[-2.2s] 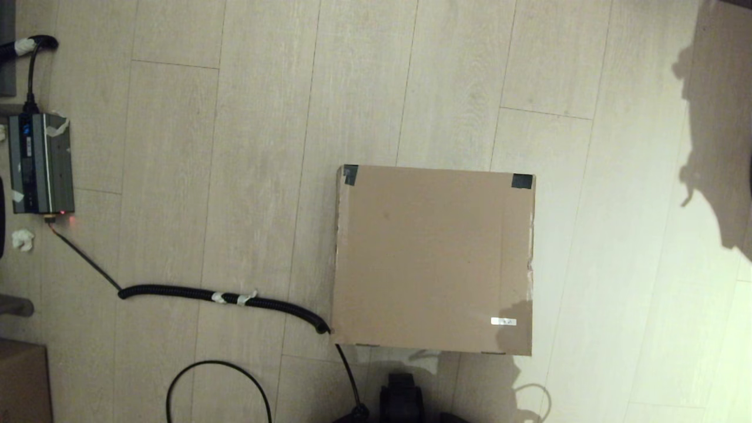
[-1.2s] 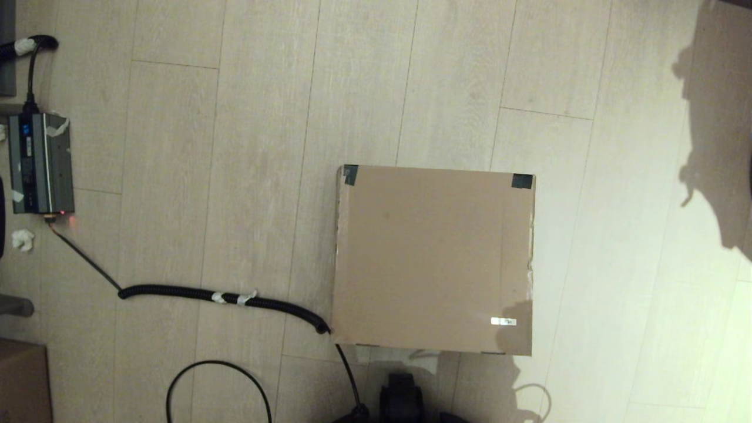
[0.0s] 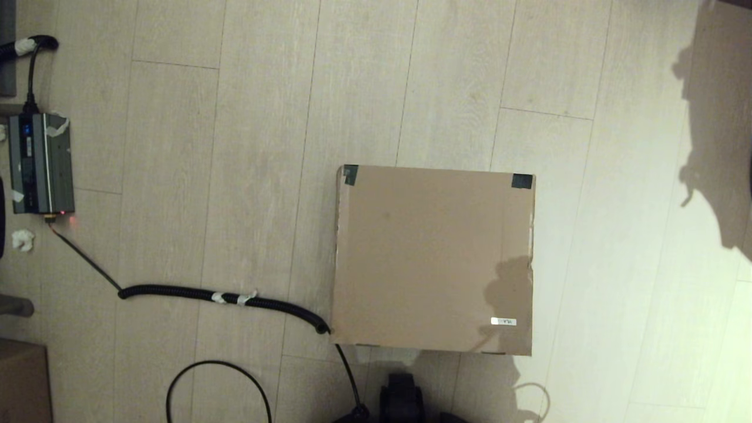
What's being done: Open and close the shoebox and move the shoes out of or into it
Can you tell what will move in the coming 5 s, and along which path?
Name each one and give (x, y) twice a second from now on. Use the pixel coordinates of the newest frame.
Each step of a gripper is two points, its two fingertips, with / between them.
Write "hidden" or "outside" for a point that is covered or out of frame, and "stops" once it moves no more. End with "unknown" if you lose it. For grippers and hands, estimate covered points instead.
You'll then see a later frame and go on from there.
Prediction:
brown cardboard shoebox: (434, 258) (434, 258) (434, 258) (434, 258) (435, 258) (442, 256) (460, 255) (474, 232) (471, 194) (467, 155) (447, 162)
robot's left gripper: outside (132, 286)/(133, 286) (268, 257)/(269, 256) (312, 259)/(313, 258) (323, 262)/(323, 261) (345, 266)/(346, 265) (338, 248)/(339, 248) (345, 213)/(346, 212) (344, 161)/(345, 159) (357, 147)/(358, 146) (346, 138)/(347, 137)
robot's right gripper: outside (660, 284)/(661, 284) (549, 267)/(550, 268) (530, 276)/(531, 276) (516, 283)/(517, 283) (525, 260)/(525, 260) (545, 243)/(546, 244) (570, 217)/(570, 218) (604, 170)/(604, 172) (664, 107)/(664, 109) (595, 161)/(597, 162)

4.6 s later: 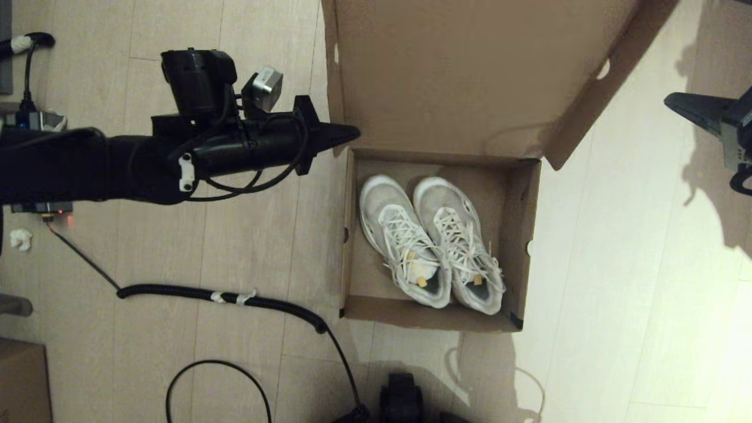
brown cardboard shoebox: (466, 147) (444, 165) stops
white sneaker: (404, 242) (404, 242) (404, 242) (404, 242) (404, 242) (406, 241) (410, 240) (431, 231) (530, 191) (681, 145) (640, 171)
white sneaker: (459, 244) (459, 244) (459, 244) (459, 244) (459, 244) (462, 246) (471, 252) (499, 250) (607, 220) (742, 191) (705, 206)
robot's left gripper: (359, 141)/(360, 140) (335, 146)/(336, 145) (288, 183)/(289, 183) (279, 180)/(280, 180) (269, 177)/(271, 176) (260, 175)/(261, 175) (241, 163)/(243, 163) (225, 158)/(226, 158) (234, 209)/(235, 208) (232, 214)/(233, 213) (211, 213)/(213, 213)
robot's right gripper: (671, 97)/(672, 99) (568, 190)/(569, 190) (481, 291)/(508, 278) (430, 280)/(468, 260) (420, 278)/(460, 260) (431, 270)/(445, 263) (437, 270)/(450, 264) (453, 254)/(465, 250) (575, 207)/(589, 205) (735, 177)/outside (679, 198)/(700, 200)

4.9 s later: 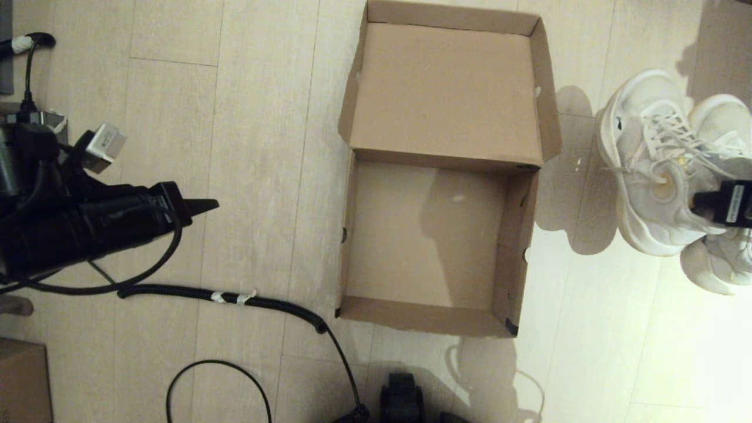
white sneaker: (657, 165) (599, 186) (596, 187) (598, 190) (601, 192) (603, 195) (606, 198) (608, 200) (635, 183) (677, 140) (638, 141)
white sneaker: (724, 196) (658, 229) (647, 229) (646, 229) (645, 229) (644, 229) (641, 230) (652, 229) (690, 210) (737, 169) (698, 161)
robot's left gripper: (212, 211)/(213, 211) (214, 223)/(215, 222) (199, 223)/(200, 222) (196, 219)/(197, 219) (203, 217)/(205, 216) (205, 216)/(206, 216) (204, 229)/(205, 229) (198, 230)/(199, 230) (185, 223)/(187, 222) (183, 228)/(185, 227) (193, 233)/(194, 233)
robot's right gripper: (702, 193)/(721, 194) (630, 207)/(669, 210) (652, 200)/(710, 205) (656, 217)/(720, 235) (623, 222)/(678, 240) (605, 234)/(655, 251) (602, 243)/(629, 252) (618, 233)/(638, 240) (675, 195)/(689, 199) outside (722, 118)/(722, 125)

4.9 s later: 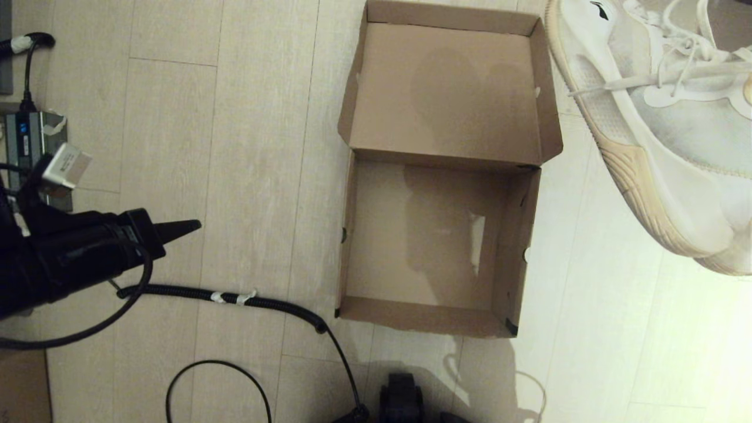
white sneaker: (670, 112) (552, 223) (447, 245) (412, 258) (400, 261) (397, 257) (397, 255) (397, 255) (397, 255) (398, 255) (405, 257)
white sneaker: (737, 141) (591, 215) (497, 227) (458, 237) (446, 241) (443, 236) (442, 233) (442, 233) (442, 233) (442, 233) (450, 233)
robot's left gripper: (191, 232)/(193, 231) (195, 235)/(197, 234) (213, 228)/(215, 228) (216, 231)/(217, 230) (216, 233)/(217, 232) (216, 238)/(217, 237) (220, 223)/(222, 223) (241, 200)/(243, 199) (286, 226)/(287, 226) (334, 242)/(335, 242) (343, 253)/(344, 253)
robot's right gripper: (743, 113)/(747, 120) (597, 200)/(599, 198) (482, 242)/(491, 235) (453, 251)/(462, 243) (439, 258)/(447, 251) (429, 271)/(450, 254) (449, 251)/(487, 229) (557, 210)/(559, 210) (575, 189)/(576, 190) (569, 170)/(570, 171) (572, 170)/(573, 170)

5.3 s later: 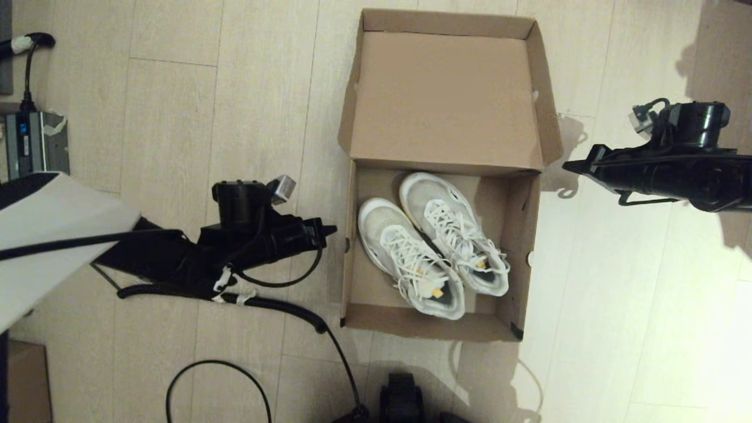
brown cardboard shoebox: (445, 174) (445, 174) (445, 174) (446, 173) (448, 159) (450, 151) (455, 148) (459, 145) (464, 144) (473, 147) (475, 177)
robot's left gripper: (332, 234)/(334, 234) (332, 196)/(333, 196) (337, 176)/(338, 176) (341, 175)/(342, 175) (347, 174)/(348, 174) (347, 166)/(348, 166) (347, 160)/(349, 160) (333, 129)/(334, 128) (332, 103)/(333, 103) (354, 104)/(355, 104) (361, 94)/(362, 93)
robot's right gripper: (566, 164)/(567, 165) (552, 140)/(552, 141) (541, 118)/(541, 119) (523, 119)/(522, 120) (530, 110)/(529, 112) (535, 109)/(534, 110) (543, 98)/(542, 100) (560, 87)/(559, 89) (564, 92)/(562, 94) (564, 111)/(562, 113) (576, 121)/(574, 124)

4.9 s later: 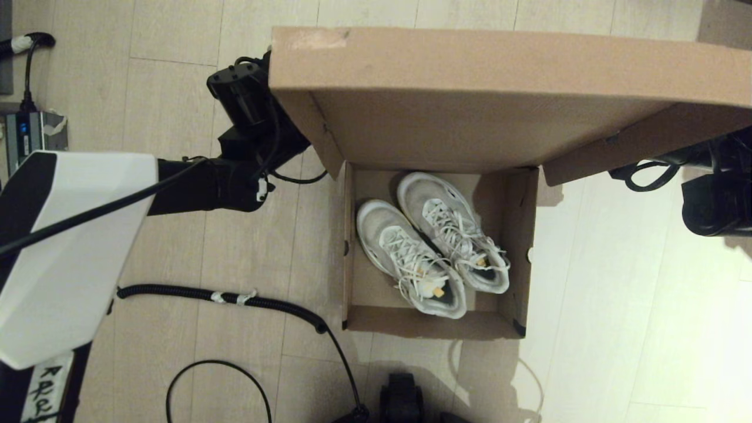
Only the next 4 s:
brown cardboard shoebox: (476, 162) (472, 218) (444, 258) stops
robot's left gripper: (360, 98)/(361, 98) (375, 82)/(377, 82) (401, 106)/(402, 106) (392, 143)/(393, 143) (306, 124)/(308, 124) (132, 197)/(135, 197) (77, 405)/(80, 405) outside outside
robot's right gripper: (572, 119)/(571, 121) (590, 126)/(588, 129) (616, 130)/(614, 133) (608, 139)/(607, 142) (564, 213)/(564, 214) (605, 250)/(607, 249) outside outside outside

